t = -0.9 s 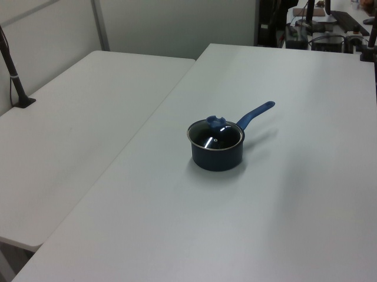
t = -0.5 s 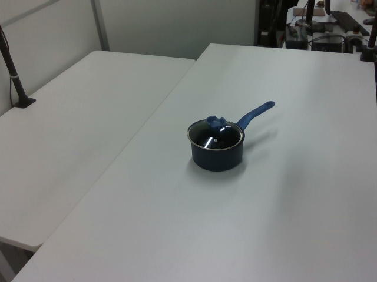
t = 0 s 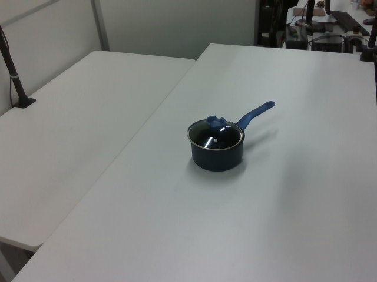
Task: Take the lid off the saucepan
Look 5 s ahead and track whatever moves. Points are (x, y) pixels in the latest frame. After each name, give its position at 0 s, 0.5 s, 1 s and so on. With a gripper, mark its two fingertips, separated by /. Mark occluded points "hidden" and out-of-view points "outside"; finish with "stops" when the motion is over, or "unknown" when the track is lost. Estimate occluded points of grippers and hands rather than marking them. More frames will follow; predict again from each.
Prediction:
glass lid with blue knob: (216, 134) (216, 134) (216, 134) (216, 134) (216, 134) (216, 134) (216, 134) (214, 132) (222, 109) (237, 93) (246, 107)
gripper: (272, 33)/(265, 45) (272, 34)/(265, 46) (252, 57)/(242, 67) (233, 86)/(222, 98) (223, 108)/(214, 122) (222, 118)/(214, 131) (221, 118)/(214, 129) (220, 119)/(214, 129) (220, 91)/(213, 99) (244, 79)/(237, 86) (251, 96)/(245, 103)

